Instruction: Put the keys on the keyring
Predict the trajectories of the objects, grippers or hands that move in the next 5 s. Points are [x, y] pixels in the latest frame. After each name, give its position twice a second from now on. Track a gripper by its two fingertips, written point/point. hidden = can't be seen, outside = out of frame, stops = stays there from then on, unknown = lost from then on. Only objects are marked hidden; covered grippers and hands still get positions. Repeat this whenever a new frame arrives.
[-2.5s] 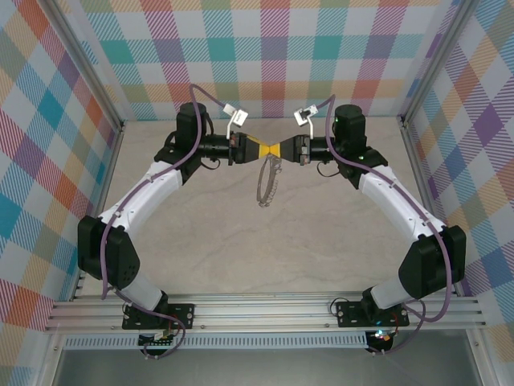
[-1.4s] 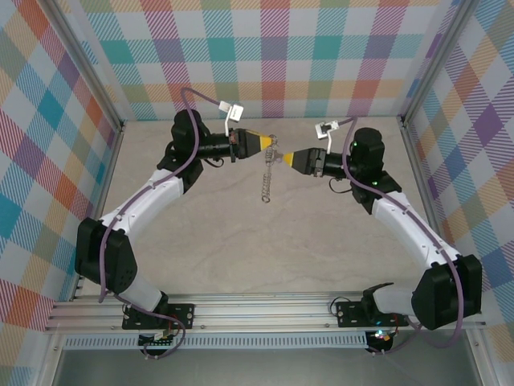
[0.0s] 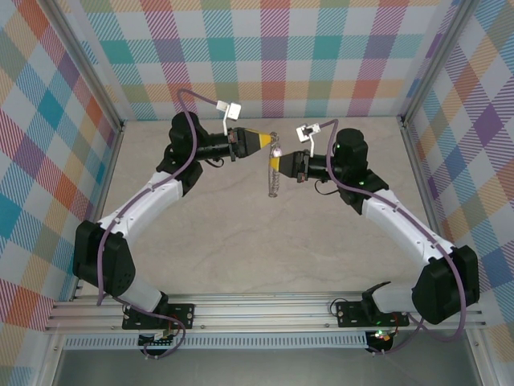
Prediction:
metal keyring plate with small rings: [274, 166] [268, 166] [261, 166] [259, 166] [262, 164] [266, 161] [264, 162] [260, 162] [259, 158] stops
silver key with lilac tag: [276, 154] [273, 153] [270, 153] [269, 151] [269, 149] [268, 147] stops
robot's left gripper: [270, 138]/[270, 138] [269, 139]/[269, 139] [264, 138]/[264, 138] [262, 136]/[262, 136] [262, 133]/[262, 133] [261, 131]/[261, 131] stops
robot's right gripper: [270, 162]/[270, 162] [260, 166]/[260, 166] [280, 176]/[287, 173] [281, 149]/[286, 149] [275, 140]/[278, 140] [271, 140]/[273, 140] [270, 140]/[270, 140] [268, 140]/[268, 140] [262, 141]/[262, 141] [260, 144]/[260, 144] [261, 149]/[261, 149]

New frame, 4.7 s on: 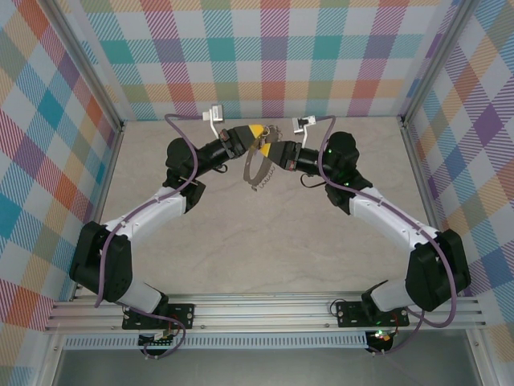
metal keyring plate with small rings: [260, 158] [261, 156] [261, 159] [262, 159] [264, 158] [267, 156] [269, 156] [270, 158] [271, 161] [270, 165] [268, 164]
robot's left gripper: [262, 128]/[262, 128] [262, 128]/[262, 128] [262, 128]/[262, 128] [263, 128]/[263, 128] [263, 128]/[263, 128] [262, 130]/[263, 129] [255, 119]/[259, 121] [261, 121]/[263, 122] [264, 125]/[266, 126] [269, 128]/[270, 129] [271, 130]/[271, 130]
robot's right gripper: [260, 148]/[260, 148] [272, 150]/[273, 150] [279, 139]/[281, 141] [269, 135]/[270, 136] [267, 131]/[267, 131] [269, 134]/[269, 134] [275, 126]/[275, 126] [273, 132]/[273, 132] stops

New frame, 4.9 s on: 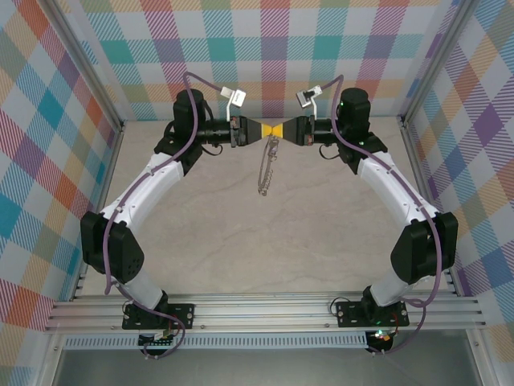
metal keyring plate with small rings: [267, 165] [273, 162] [271, 156] [270, 149] [270, 144] [269, 144] [266, 144] [263, 141] [257, 138] [257, 135] [256, 131]
silver key with lilac tag: [274, 149] [275, 147] [274, 140] [273, 133] [273, 129] [273, 129] [270, 130] [266, 130] [261, 127] [260, 124] [258, 121]
robot's left gripper: [271, 130]/[272, 131] [272, 129]/[272, 129] [270, 123]/[270, 123] [268, 115]/[268, 115] [267, 112]/[267, 112] [267, 109]/[267, 109] [267, 107]/[266, 107] [266, 106]/[266, 106] [266, 104]/[266, 104] [264, 100]/[264, 100] [263, 99]/[263, 99]
robot's right gripper: [272, 132]/[272, 132] [281, 128]/[282, 129] [299, 132]/[303, 140] [289, 134]/[292, 138] [280, 130]/[281, 128] [274, 128]/[274, 126] [272, 128]/[272, 128] [266, 127]/[266, 127] [261, 124]/[261, 124] [259, 120]/[259, 120] [259, 120]/[259, 120]

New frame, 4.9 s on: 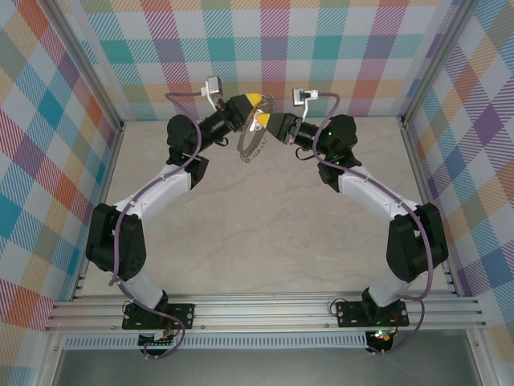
metal keyring plate with small rings: [255, 130] [258, 133] [260, 136] [260, 139] [256, 143] stops
silver key with lilac tag: [257, 121] [262, 122] [268, 122] [269, 124] [265, 127] [263, 126] [263, 126] [263, 127] [262, 128] [261, 128] [259, 131]
robot's left gripper: [262, 98]/[262, 98] [266, 106]/[266, 106] [268, 107]/[268, 107] [264, 107]/[264, 107] [257, 110]/[257, 110] [256, 110]/[256, 109] stops
robot's right gripper: [257, 118]/[257, 118] [262, 127]/[262, 127] [268, 128]/[269, 129] [285, 123]/[290, 132] [283, 114]/[284, 120] [270, 110]/[270, 114] [268, 112]/[268, 115] [269, 112]/[269, 115] [264, 114]/[265, 116] [262, 114]/[263, 116] [261, 116]/[261, 118]

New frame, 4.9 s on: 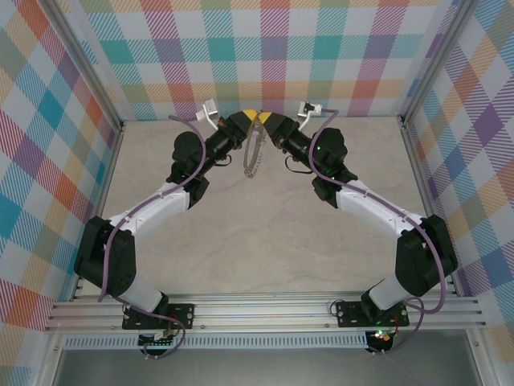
metal keyring plate with small rings: [255, 146] [255, 146] [255, 146] [268, 157] [267, 165] [270, 165] [268, 161] [265, 156] [259, 153] [261, 153] [263, 153]
silver key with lilac tag: [259, 131] [259, 132] [258, 133] [274, 143] [276, 148] [277, 150] [277, 147] [277, 144] stops
robot's left gripper: [256, 113]/[256, 113] [256, 114]/[256, 114] [256, 115]/[256, 115] [266, 128]/[266, 127] [271, 134]/[271, 134] [271, 135]/[271, 135] [271, 133]/[271, 133] [263, 127]/[268, 127] [258, 126]/[263, 125] [262, 128]/[267, 127] [271, 126]/[271, 126]
robot's right gripper: [261, 116]/[262, 118] [260, 116]/[261, 118] [260, 118]/[260, 118] [268, 116]/[270, 120] [273, 127]/[274, 130] [275, 136]/[276, 137] [274, 134]/[274, 134] [275, 120]/[275, 120] [271, 125]/[271, 125] [270, 126]/[270, 126] [275, 125]/[275, 125]

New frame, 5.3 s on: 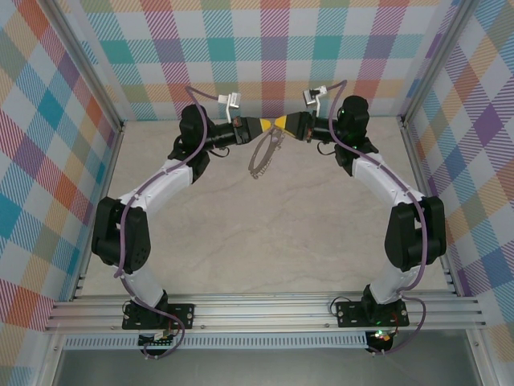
metal keyring plate with small rings: [264, 153] [273, 155] [289, 162] [289, 164] [285, 160] [280, 161] [279, 162] [279, 157] [272, 179] [264, 208] [268, 236]
silver key with lilac tag: [277, 139] [276, 140] [281, 148] [286, 149] [286, 146] [283, 146] [286, 145] [285, 143] [275, 174] [263, 214] [274, 257]
robot's left gripper: [270, 124]/[270, 124] [275, 125]/[275, 125] [285, 133]/[285, 133] [282, 132]/[282, 132] [279, 130]/[279, 130] [279, 128]/[279, 128] [279, 127]/[279, 127] [279, 127]/[279, 127] [277, 125]/[277, 125] [276, 122]/[276, 122] [265, 129]/[265, 129]
robot's right gripper: [275, 123]/[275, 123] [276, 120]/[276, 120] [275, 121]/[275, 121] [296, 111]/[297, 116] [300, 140]/[305, 143] [288, 147]/[294, 146] [282, 149]/[290, 146] [282, 141]/[284, 141] [277, 147]/[277, 147] [266, 158]/[269, 157] [281, 170]/[290, 170]

